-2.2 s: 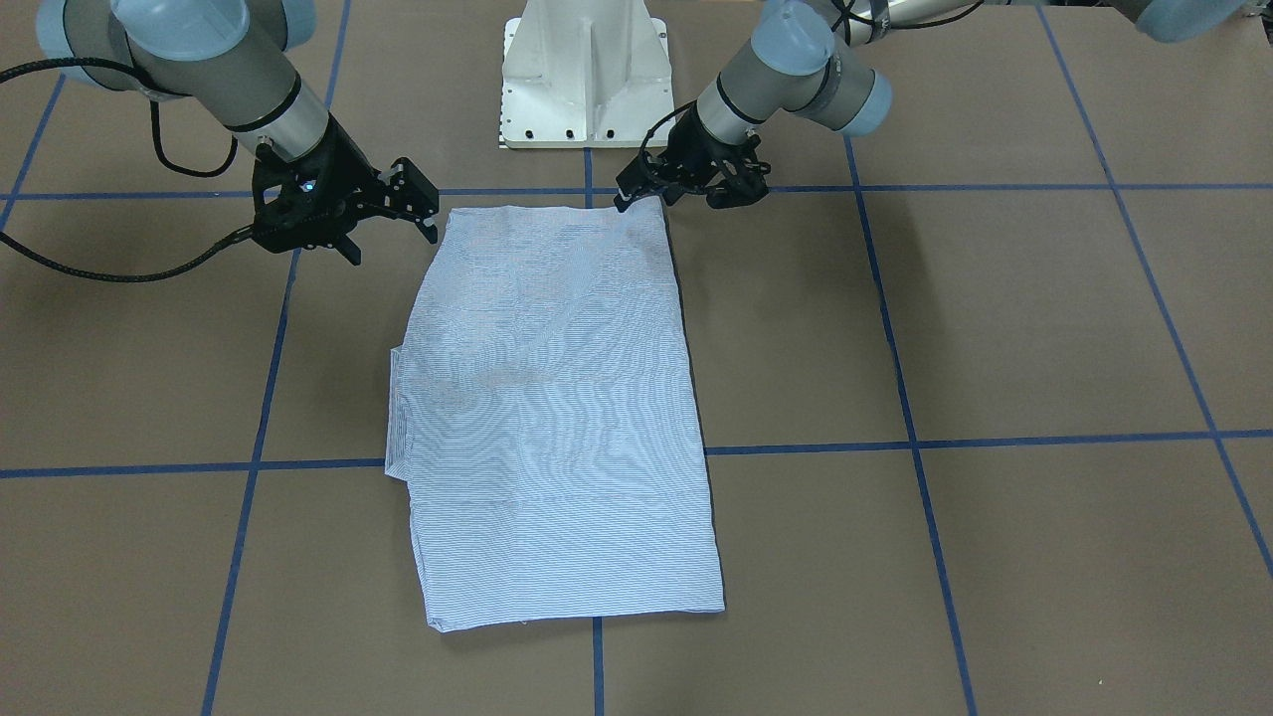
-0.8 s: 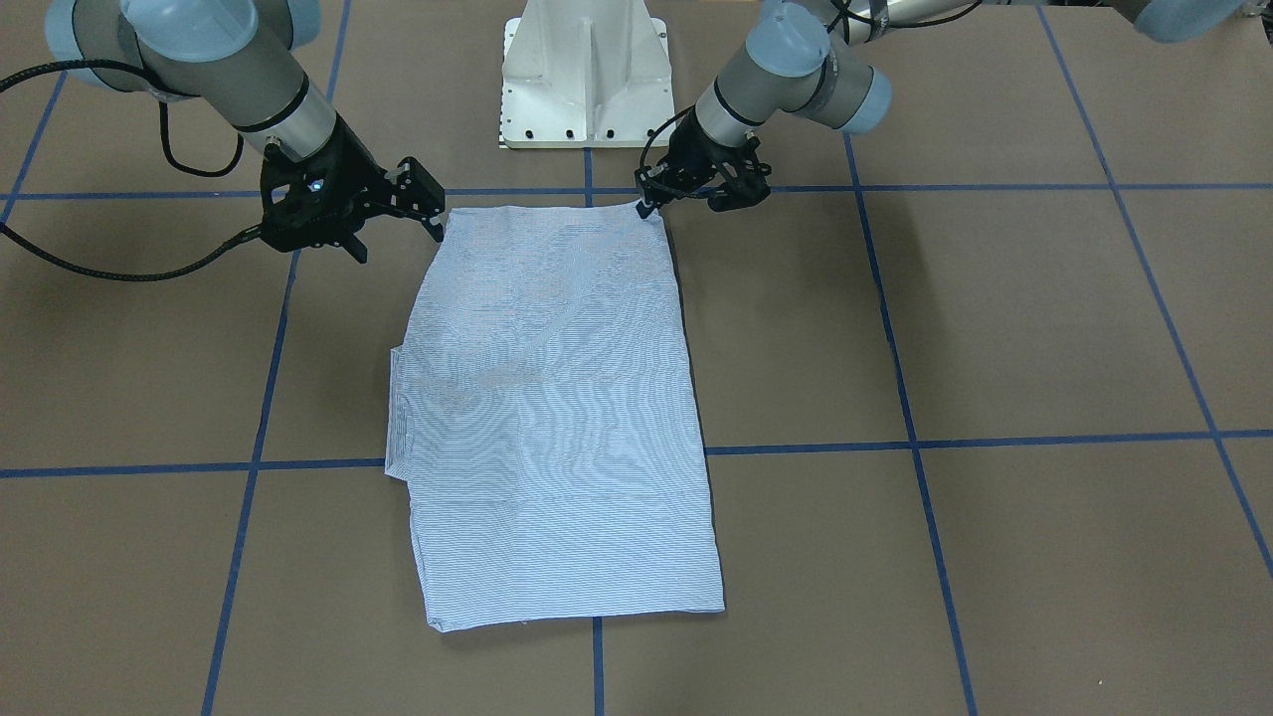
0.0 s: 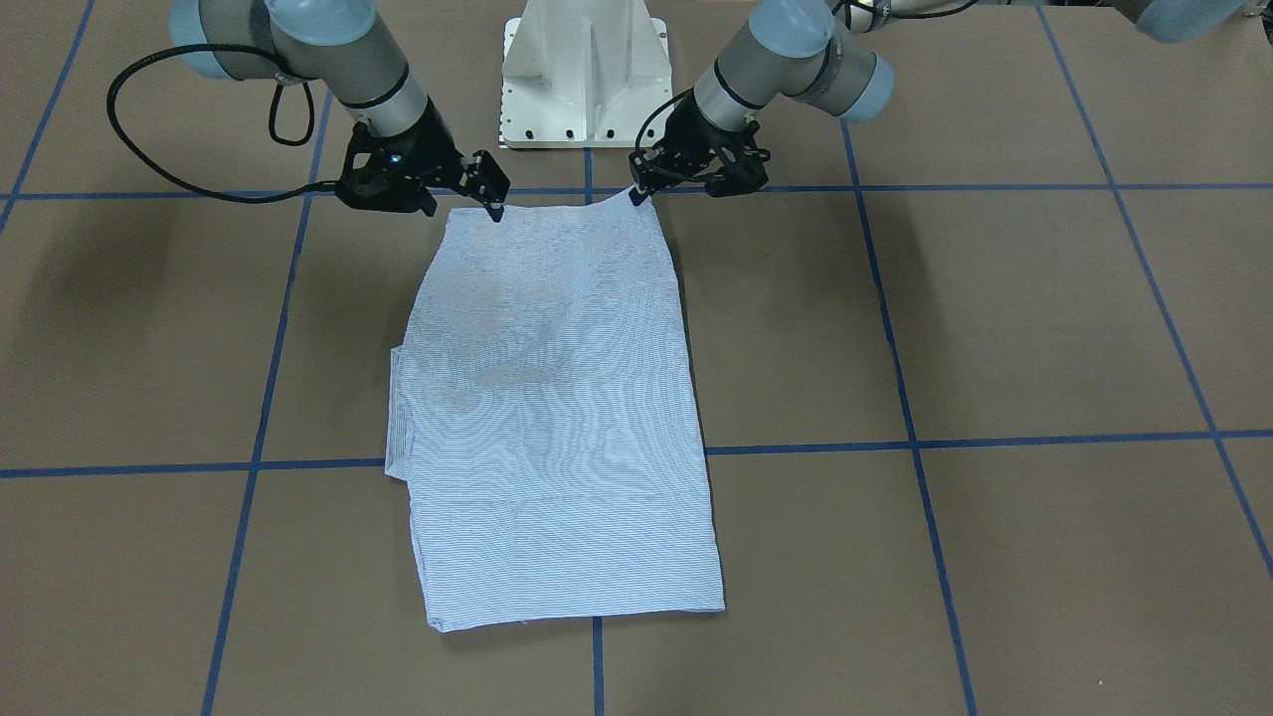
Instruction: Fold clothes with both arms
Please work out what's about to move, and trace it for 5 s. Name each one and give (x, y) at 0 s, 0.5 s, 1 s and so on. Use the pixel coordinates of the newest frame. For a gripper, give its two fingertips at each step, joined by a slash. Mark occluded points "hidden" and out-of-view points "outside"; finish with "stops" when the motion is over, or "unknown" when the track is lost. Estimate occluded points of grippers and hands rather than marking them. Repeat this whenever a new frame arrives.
light blue striped garment: (557, 418) (557, 418) (557, 418) (557, 418) (557, 418) (557, 418) (557, 418) (557, 417) (557, 409) (560, 369) (563, 328)
robot's left gripper: (632, 204)/(631, 204) (632, 203)/(631, 203) (632, 202)/(631, 202) (631, 202)/(630, 202) (632, 202)/(631, 202) (632, 203)/(631, 203) (633, 203)/(631, 203) (633, 204)/(632, 204) (634, 206)/(633, 206) (632, 199)/(631, 199) (636, 158)/(635, 158)
robot's right gripper: (497, 219)/(435, 215) (499, 210)/(441, 195) (498, 213)/(442, 195) (499, 219)/(443, 201) (508, 228)/(453, 210) (506, 228)/(451, 210) (496, 230)/(452, 215) (486, 234)/(458, 224) (477, 228)/(474, 227) (482, 214)/(480, 214) (486, 167)/(484, 166)

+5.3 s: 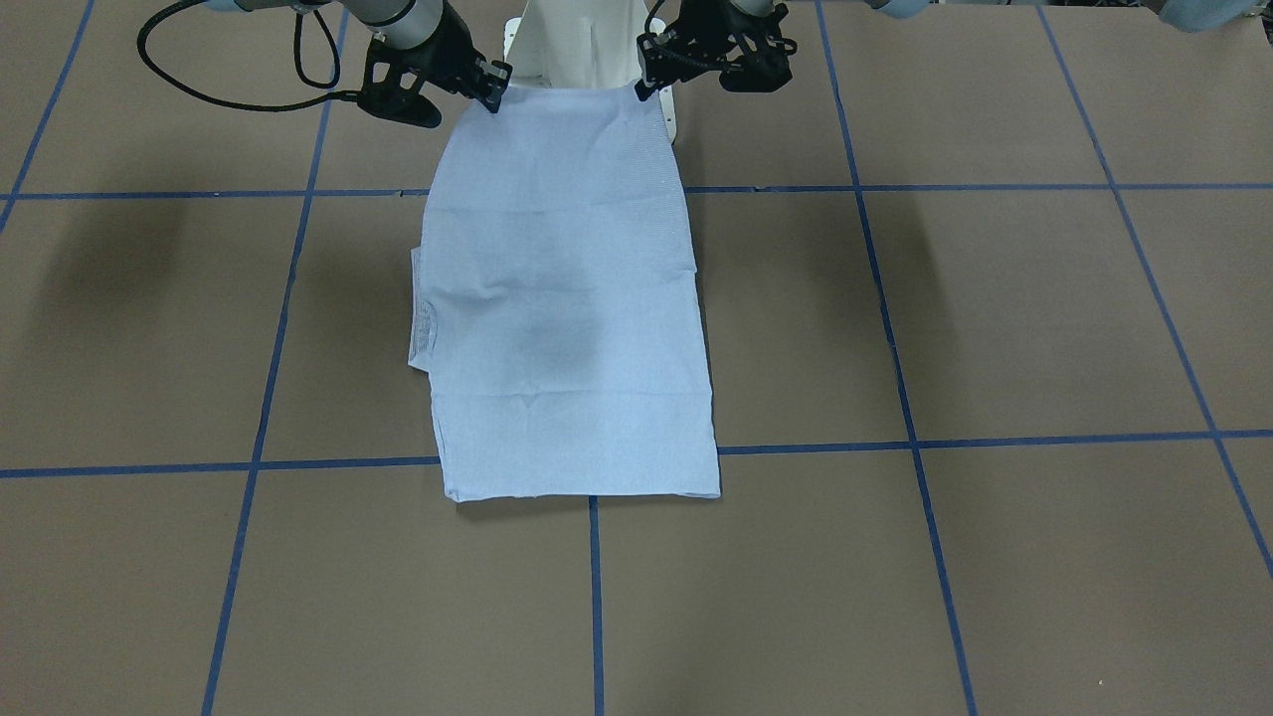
light blue striped garment: (565, 302) (565, 263) (567, 281) (568, 307) (570, 333) (570, 351) (570, 367) (569, 383) stops
robot's left gripper: (639, 108)/(637, 108) (637, 69)/(636, 69) (650, 115)/(649, 115) (649, 200)/(648, 201) (665, 276)/(663, 277) (672, 324)/(670, 324) (688, 350)/(686, 350) (679, 371)/(677, 372) (681, 382)/(679, 382) (725, 386)/(677, 398) (825, 393)/(764, 399)
robot's right gripper: (495, 106)/(492, 106) (495, 79)/(493, 78) (504, 146)/(501, 145) (503, 217)/(501, 216) (498, 269)/(496, 268) (508, 326)/(505, 325) (496, 366)/(493, 365) (506, 397)/(503, 396) (519, 413)/(498, 402) (537, 421)/(475, 389) (513, 408)/(443, 390)

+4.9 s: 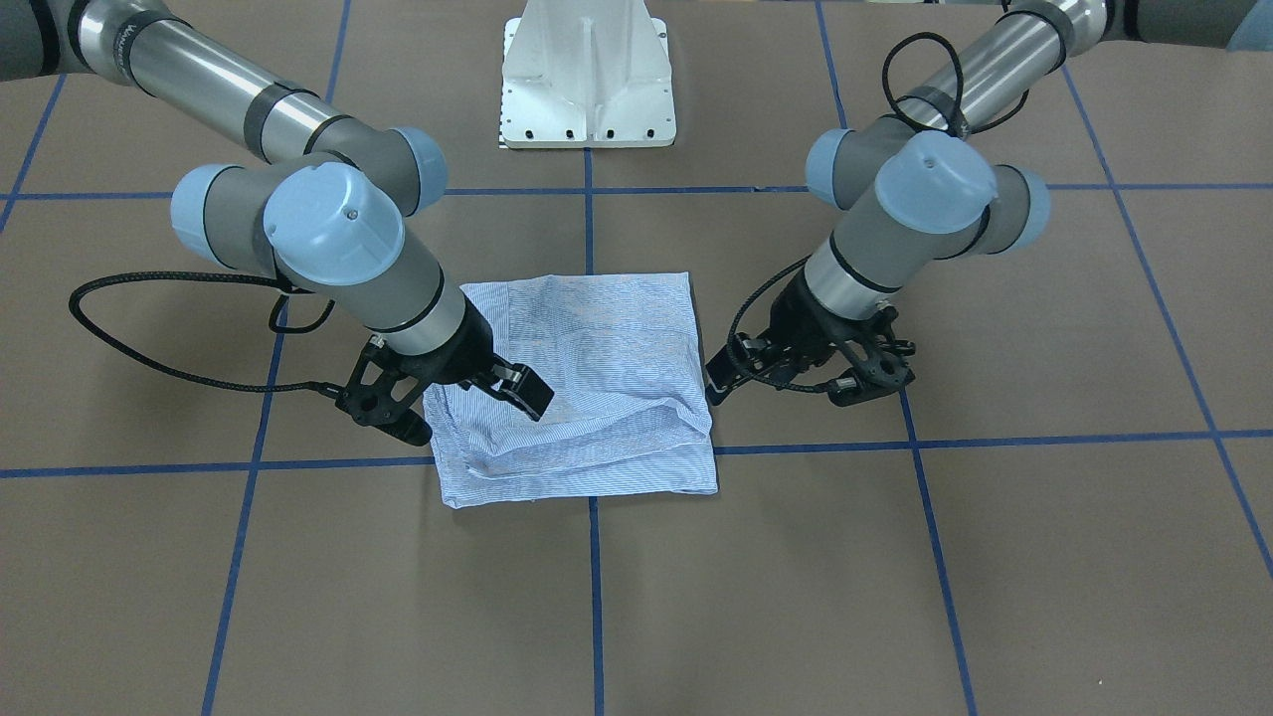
robot's left gripper: (796, 389)/(736, 398) (1005, 417)/(935, 408) (1266, 405)/(1176, 389) outside outside outside outside outside outside stops
robot's right gripper: (529, 406)/(461, 385) (373, 425)/(293, 417) (166, 376)/(63, 384) outside outside outside outside stops

